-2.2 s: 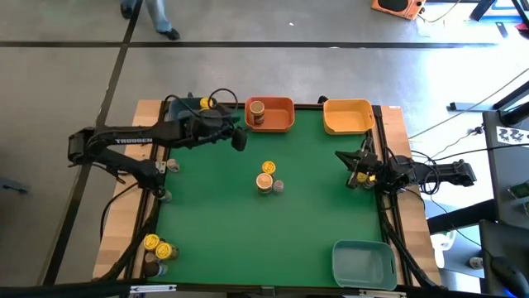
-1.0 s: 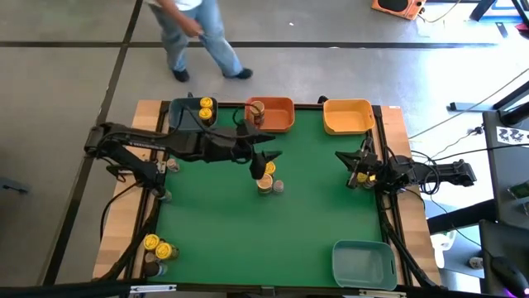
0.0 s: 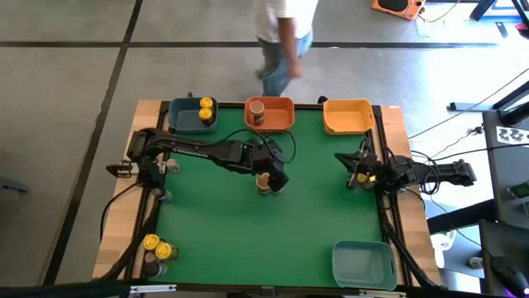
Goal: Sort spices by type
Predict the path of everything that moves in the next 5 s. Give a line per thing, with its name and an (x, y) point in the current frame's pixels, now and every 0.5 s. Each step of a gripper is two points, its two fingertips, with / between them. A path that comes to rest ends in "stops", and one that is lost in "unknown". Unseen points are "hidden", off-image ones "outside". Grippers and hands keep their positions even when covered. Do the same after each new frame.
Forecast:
robot's left gripper: (271, 157)/(281, 169) (268, 157)/(278, 168) (268, 161)/(278, 173) (266, 161)/(274, 172) (267, 162)/(273, 171) (263, 153)/(270, 163) (240, 133)/(248, 143) (199, 110)/(210, 116) (178, 101)/(191, 102) (175, 101)/(187, 102) (180, 105)/(192, 106)

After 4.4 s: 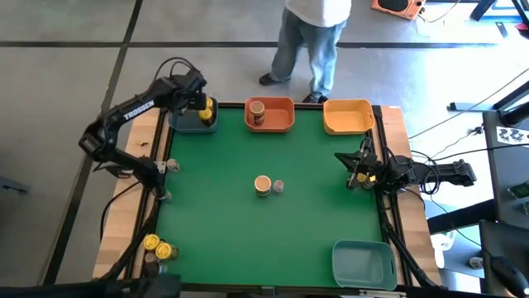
robot's left gripper: (174, 100)/(187, 101) (179, 104)/(191, 105) (181, 106)/(193, 107) (177, 108)/(188, 109) (178, 107)/(189, 109) (176, 107)/(191, 109) (177, 100)/(195, 103) (196, 99)/(214, 105) (231, 124)/(243, 137) (267, 149)/(275, 165) (280, 161)/(286, 178)

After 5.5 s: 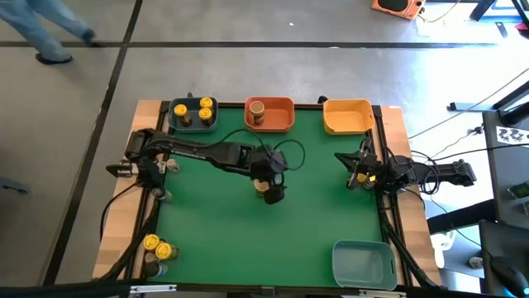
robot's left gripper: (280, 169)/(285, 188) (248, 191)/(254, 211) (222, 208)/(228, 227) (183, 226)/(188, 247) (163, 239)/(169, 260) (163, 237)/(167, 258) (163, 241)/(165, 260) (167, 238)/(171, 250) (185, 222)/(190, 234) (197, 183)/(204, 193) (184, 132)/(194, 139)

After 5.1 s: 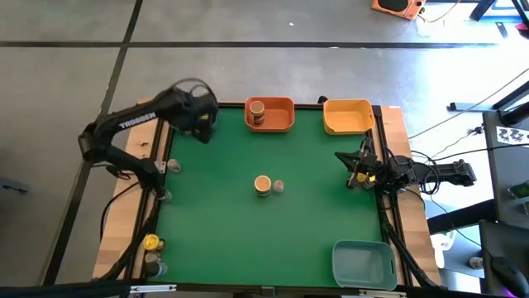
robot's left gripper: (185, 125)/(195, 131) (181, 116)/(191, 121) (181, 117)/(191, 121) (182, 115)/(193, 119) (181, 113)/(195, 118) (184, 100)/(199, 106) (219, 130)/(230, 142) (244, 154)/(250, 169) (237, 174)/(242, 194) (208, 203)/(219, 220) (174, 215)/(184, 235)

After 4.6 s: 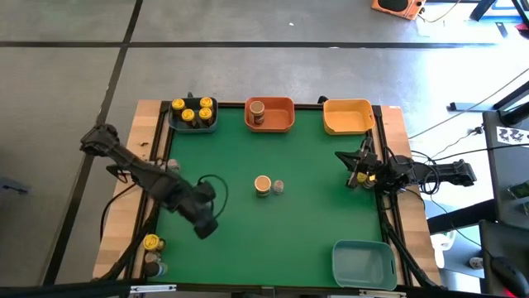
robot's left gripper: (200, 207)/(212, 224) (168, 218)/(178, 239) (152, 227)/(161, 247) (147, 230)/(156, 250) (150, 236)/(156, 250) (153, 235)/(159, 245) (179, 209)/(187, 216) (196, 169)/(205, 174) (185, 139)/(195, 142) (181, 128)/(191, 133) (184, 119)/(194, 123)

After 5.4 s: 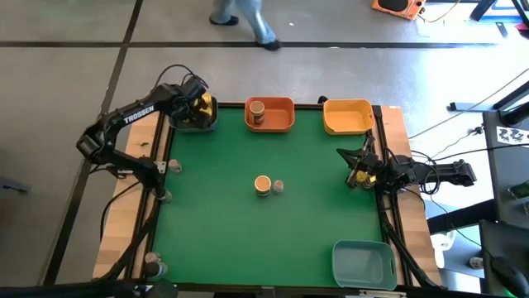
robot's left gripper: (184, 114)/(194, 119) (184, 115)/(194, 120) (186, 119)/(196, 124) (184, 117)/(198, 125) (188, 109)/(202, 117) (224, 114)/(233, 128) (245, 143)/(249, 160) (245, 150)/(248, 167) stops
robot's right gripper: (337, 150)/(337, 150) (337, 150)/(338, 149) (337, 150)/(338, 149) (337, 150)/(337, 149) (337, 150)/(337, 150) (337, 151)/(337, 150) (338, 154)/(339, 153) (331, 154)/(331, 153) (342, 167)/(342, 166) (355, 176)/(358, 173) (355, 179)/(369, 173)

